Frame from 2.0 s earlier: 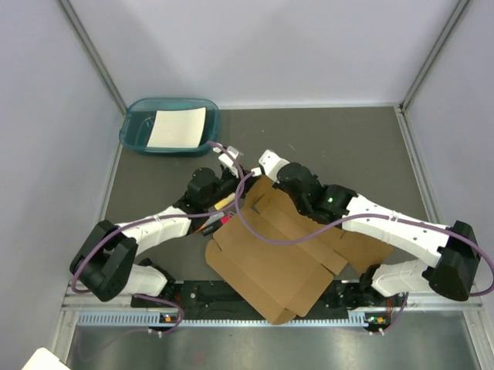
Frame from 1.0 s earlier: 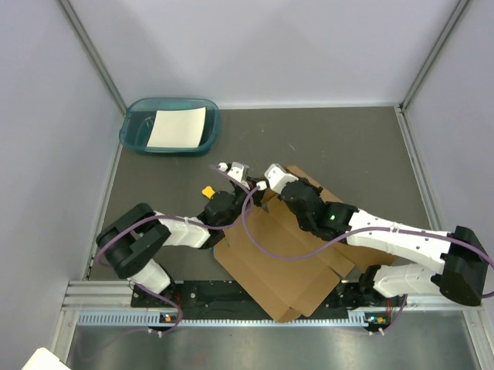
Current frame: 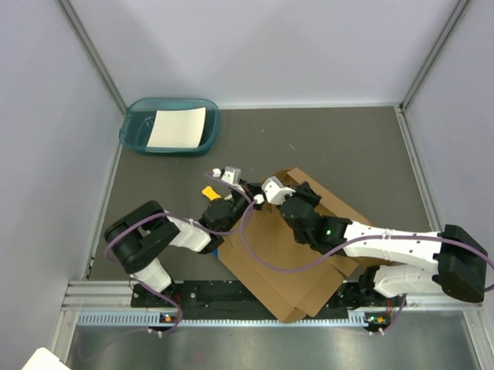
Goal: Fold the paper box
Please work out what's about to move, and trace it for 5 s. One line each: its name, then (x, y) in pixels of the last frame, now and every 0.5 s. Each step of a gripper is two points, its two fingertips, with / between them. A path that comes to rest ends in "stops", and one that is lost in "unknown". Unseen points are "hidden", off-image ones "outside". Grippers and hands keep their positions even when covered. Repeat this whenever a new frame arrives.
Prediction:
robot's left gripper: (272, 184)/(272, 184) (272, 185)/(274, 186) (275, 189)/(275, 189) (276, 190)/(276, 190) (276, 190)/(276, 190) (276, 192)/(276, 192) (278, 195)/(278, 195) (287, 198)/(290, 201) (273, 199)/(278, 203) (249, 198)/(254, 201) (225, 174)/(233, 174)
robot's right gripper: (305, 183)/(305, 183) (305, 187)/(305, 187) (305, 189)/(306, 187) (303, 197)/(309, 191) (313, 194)/(317, 190) (318, 190)/(318, 190) (317, 191)/(317, 191) (318, 191)/(318, 191) (318, 192)/(318, 191) (318, 192)/(318, 192) (315, 194)/(315, 194)

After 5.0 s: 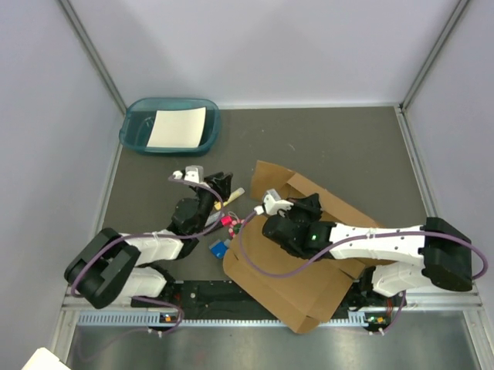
robot's left gripper: (223, 172)/(231, 173) (243, 163)/(251, 164) (257, 164)/(262, 166) (260, 186)/(263, 188) (264, 188)/(267, 189) (255, 185)/(260, 189) (258, 197)/(268, 205) (264, 192)/(270, 197) (264, 194)/(264, 194) (264, 197)/(264, 197) (269, 198)/(269, 198)

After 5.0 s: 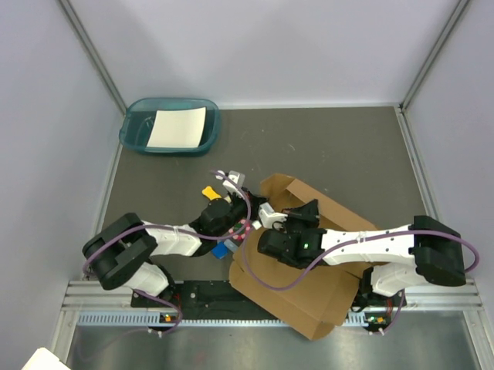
brown cardboard box: (303, 254) (299, 256) (295, 244) (289, 233) (284, 224) (284, 229) (282, 230) (282, 229) (281, 230) stops
robot's left gripper: (269, 198)/(269, 198) (273, 198)/(273, 198) (274, 184)/(274, 184) (269, 165)/(269, 165) (267, 172)/(267, 172) (266, 179)/(271, 181) (249, 179)/(254, 182) (227, 170)/(233, 171) (235, 147)/(241, 148) (260, 164)/(264, 165) (263, 173)/(267, 176)
robot's right gripper: (314, 200)/(314, 200) (315, 201)/(315, 201) (315, 190)/(315, 190) (302, 171)/(302, 171) (299, 175)/(299, 175) (299, 181)/(299, 181) stops

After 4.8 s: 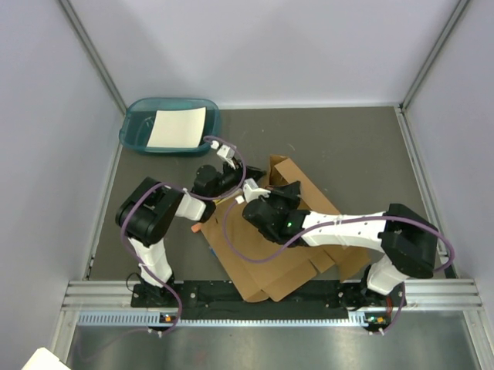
robot's left gripper: (261, 170)/(265, 172) (262, 183)/(268, 188) (260, 182)/(272, 192) (263, 186)/(273, 196) (272, 181)/(281, 192) (266, 183)/(278, 197) (267, 185)/(280, 198) (271, 185)/(282, 194) (268, 183)/(273, 186) (269, 181)/(273, 184) (267, 177)/(276, 183)

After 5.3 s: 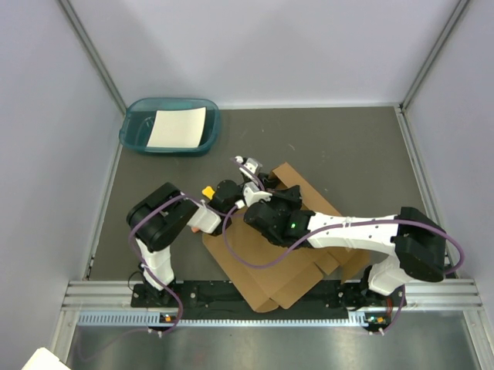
brown cardboard box: (282, 238) (282, 238) (282, 238) (284, 239) (283, 238) (283, 237) (281, 232) (280, 227) stops
robot's left gripper: (276, 175)/(279, 177) (277, 175)/(281, 178) (282, 177)/(282, 177) (280, 177)/(280, 177) (275, 173)/(275, 173) (268, 175)/(268, 175) (241, 180)/(241, 180) (242, 174)/(242, 174) (244, 174)/(244, 174) (243, 175)/(243, 175) (241, 177)/(241, 177)
robot's right gripper: (296, 187)/(296, 187) (296, 188)/(296, 188) (296, 188)/(296, 188) (290, 199)/(297, 185) (285, 208)/(301, 186) (309, 181)/(334, 172) (325, 174)/(350, 174) (326, 181)/(348, 178) (331, 174)/(346, 171) (334, 170)/(340, 168) (328, 176)/(328, 176)

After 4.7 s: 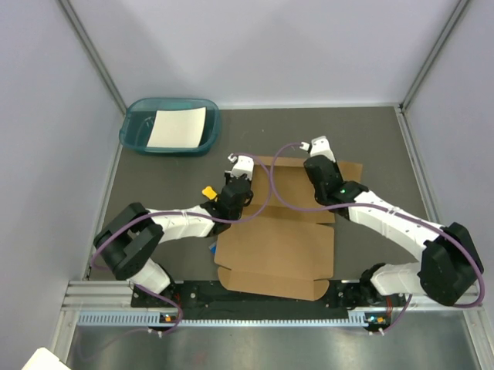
robot's left gripper: (242, 176)/(242, 176) (239, 178)/(239, 178) (237, 179)/(237, 179) (234, 179)/(234, 179) stops
robot's right gripper: (333, 173)/(334, 172) (321, 178)/(321, 178) (310, 181)/(320, 184) (324, 192)/(339, 196) (322, 209)/(336, 215) (324, 205)/(333, 209) (320, 203)/(320, 203) (308, 205)/(308, 205) (303, 198)/(313, 196) (352, 164)/(366, 168) (343, 180)/(357, 185)

